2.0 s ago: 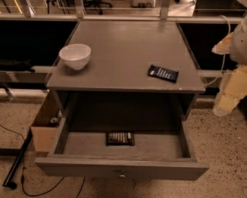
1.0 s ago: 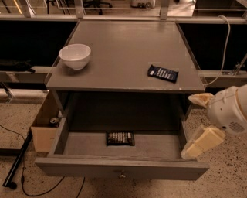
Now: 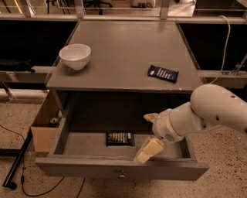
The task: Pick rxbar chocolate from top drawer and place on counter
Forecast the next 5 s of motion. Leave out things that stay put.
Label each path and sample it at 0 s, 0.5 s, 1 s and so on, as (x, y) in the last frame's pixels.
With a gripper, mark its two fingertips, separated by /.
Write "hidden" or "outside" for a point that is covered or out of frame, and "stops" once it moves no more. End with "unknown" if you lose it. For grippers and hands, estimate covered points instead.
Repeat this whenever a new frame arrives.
robot gripper with tan fingers: (137, 162)/(144, 116) (133, 157)/(141, 115) (132, 151)/(142, 112) (128, 148)/(140, 111) (124, 149)/(136, 112) (121, 152)/(132, 115) (120, 154)/(131, 118) (120, 154)/(130, 119) (119, 154)/(129, 121) (119, 152)/(127, 125) (118, 147)/(124, 128)

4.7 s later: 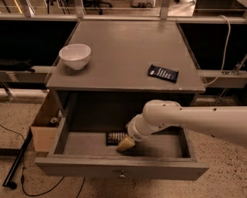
black chocolate rxbar: (120, 138) (120, 138) (119, 138) (123, 138) (129, 136) (132, 128) (132, 115) (132, 112) (131, 96) (123, 79) (118, 71)
robot gripper with tan fingers: (118, 150)/(125, 126) (118, 147)/(124, 129) (118, 144)/(122, 131) (121, 144)/(125, 131) (128, 141)/(132, 128) (131, 135)/(135, 119) (130, 122)/(134, 104) (131, 119)/(135, 102) (130, 102)/(134, 85) (123, 85)/(126, 70) (117, 75)/(120, 62)

